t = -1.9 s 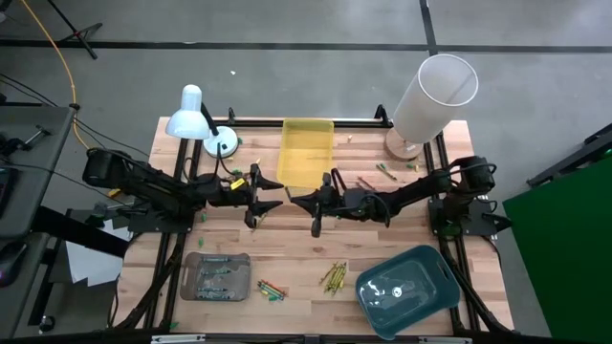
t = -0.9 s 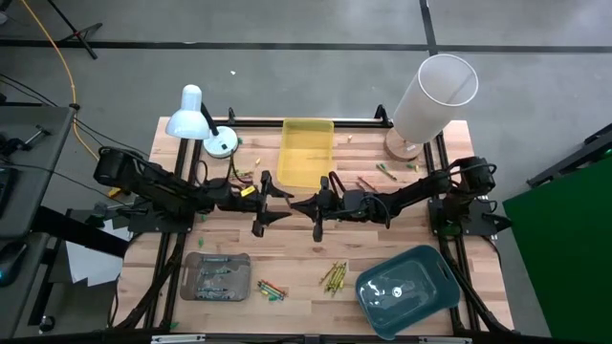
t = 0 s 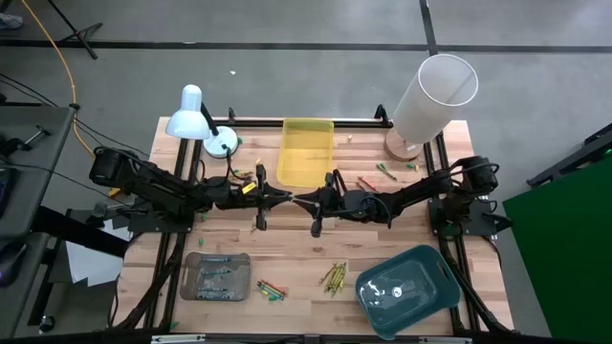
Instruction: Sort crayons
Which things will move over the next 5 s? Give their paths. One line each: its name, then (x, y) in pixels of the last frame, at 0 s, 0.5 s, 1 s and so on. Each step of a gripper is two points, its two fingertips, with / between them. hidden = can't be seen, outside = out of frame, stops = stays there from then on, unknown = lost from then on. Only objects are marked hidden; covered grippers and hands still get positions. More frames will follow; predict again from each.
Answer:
blue crayon: (290, 199) hidden hidden hidden hidden hidden hidden hidden hidden (218, 284) (218, 284)
robot's left gripper: (292, 195)/(292, 196) (274, 200)/(274, 200) (228, 256)/(228, 256) (215, 277)/(215, 277) (222, 285)/(222, 285) (217, 282)/(217, 283) (220, 276)/(220, 276) (220, 277)/(220, 278) (219, 275)/(218, 283) (228, 250)/(227, 262) (262, 232)/(262, 244)
robot's right gripper: (294, 200)/(295, 196) (319, 191)/(326, 179) stops

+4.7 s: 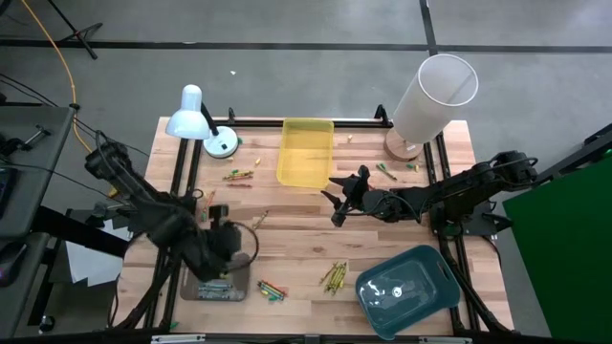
orange-brown crayon: (274, 289) (274, 289) (274, 289) (274, 289) (274, 289) (274, 289) (274, 289) (274, 289) hidden hidden (307, 216)
robot's left gripper: (242, 232)/(242, 245) (266, 238)/(265, 249) (269, 208)/(271, 220) (255, 185)/(260, 196) (248, 181)/(252, 192) (247, 180)/(252, 191) (247, 192)/(251, 202) stops
robot's right gripper: (322, 191)/(328, 179) (321, 193)/(328, 182) (311, 243)/(311, 229) (296, 295)/(293, 280) (296, 321)/(290, 308) (285, 305)/(279, 292) (271, 298)/(271, 297) (272, 296)/(272, 295) (275, 284)/(275, 284) (270, 283)/(270, 283) (266, 300)/(266, 292)

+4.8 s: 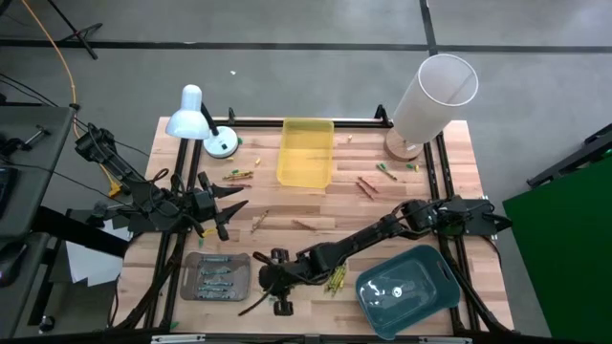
blue crayon: hidden hidden (269, 286) hidden hidden hidden (307, 224) (291, 196) (289, 200) stops
orange-brown crayon: (304, 225) (312, 204) (318, 192) stops
olive-yellow crayon: hidden hidden (289, 244) (293, 235) (297, 225) (302, 217) (304, 208) hidden hidden (311, 192) (311, 192)
robot's left gripper: (243, 189)/(248, 200) (244, 190)/(248, 201) (244, 191)/(248, 202) (244, 191)/(248, 202) (239, 191)/(243, 203) (236, 194)/(239, 206) (247, 193)/(250, 204) (258, 193)/(258, 203) (275, 203)/(274, 214) (272, 198)/(272, 209) (272, 198)/(271, 209)
robot's right gripper: (264, 290)/(264, 288) (268, 294)/(269, 284) (272, 290)/(274, 280) (279, 277)/(279, 276) (290, 260)/(290, 260) (306, 247)/(306, 247) (311, 223)/(311, 223) (293, 197)/(293, 197) (290, 199)/(290, 199) (290, 205)/(290, 205) (290, 205)/(290, 205)

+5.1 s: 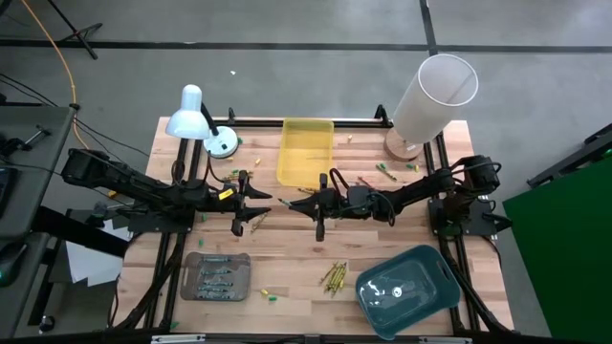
blue crayon: (286, 203) (277, 221) (267, 239) (254, 261) (230, 286) (228, 276) (228, 272) (228, 268) stops
robot's left gripper: (272, 198)/(271, 209) (269, 203)/(267, 215) (257, 196)/(254, 208) (256, 196)/(252, 207) (256, 196)/(253, 208) (256, 196)/(253, 208) (256, 196)/(253, 208) (257, 197)/(253, 208) (257, 197)/(254, 209) (255, 197)/(252, 209) (254, 191)/(252, 203)
robot's right gripper: (290, 205)/(290, 205) (291, 208)/(291, 208) (291, 227)/(291, 227) (252, 263)/(252, 263) (231, 281)/(231, 281) (232, 275)/(232, 275) (233, 278)/(231, 272) (238, 275)/(234, 263) (257, 251)/(255, 239) (280, 228)/(280, 217) (337, 194)/(343, 186)

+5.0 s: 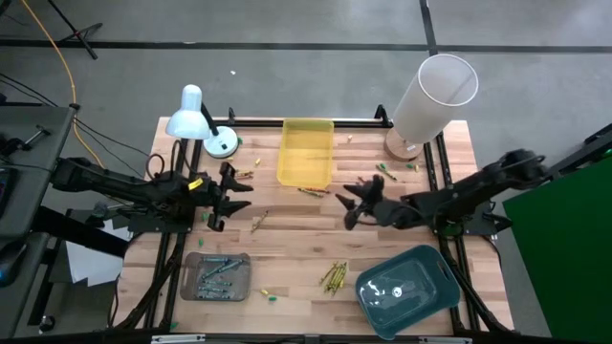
yellow crayon: (259, 222) (259, 222) (259, 222) (259, 222) (259, 222) (259, 222) (259, 222) hidden hidden hidden (281, 212)
robot's left gripper: (254, 191)/(252, 203) (259, 196)/(257, 207) (259, 196)/(257, 208) (259, 196)/(257, 208) (260, 196)/(257, 208) (266, 200)/(268, 209) (262, 213)/(267, 220) (258, 211)/(264, 218) (255, 215)/(256, 216) (280, 206)/(280, 206) (280, 207)/(280, 207)
robot's right gripper: (337, 194)/(343, 186) (332, 197)/(337, 188) (329, 210)/(332, 199) (329, 209)/(332, 199) (329, 207)/(333, 196) (329, 202)/(334, 192) (329, 201)/(333, 192) (329, 202)/(333, 192) (329, 202)/(333, 192) (329, 203)/(333, 194) (327, 210)/(330, 200)

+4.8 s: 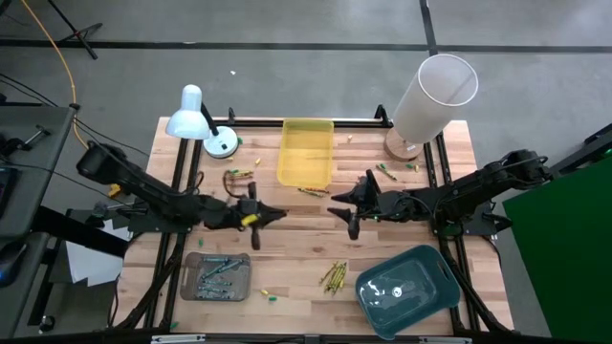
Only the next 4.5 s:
yellow crayon: (283, 214) (278, 208) (277, 207) (289, 183) (306, 149) (309, 142) (307, 147) (303, 150) hidden hidden
robot's left gripper: (286, 212)/(286, 212) (280, 207)/(280, 207) (280, 206)/(280, 207) (290, 185)/(290, 185) (308, 142)/(308, 142) (308, 146)/(308, 146) (306, 149)/(306, 149) (300, 154)/(300, 154) stops

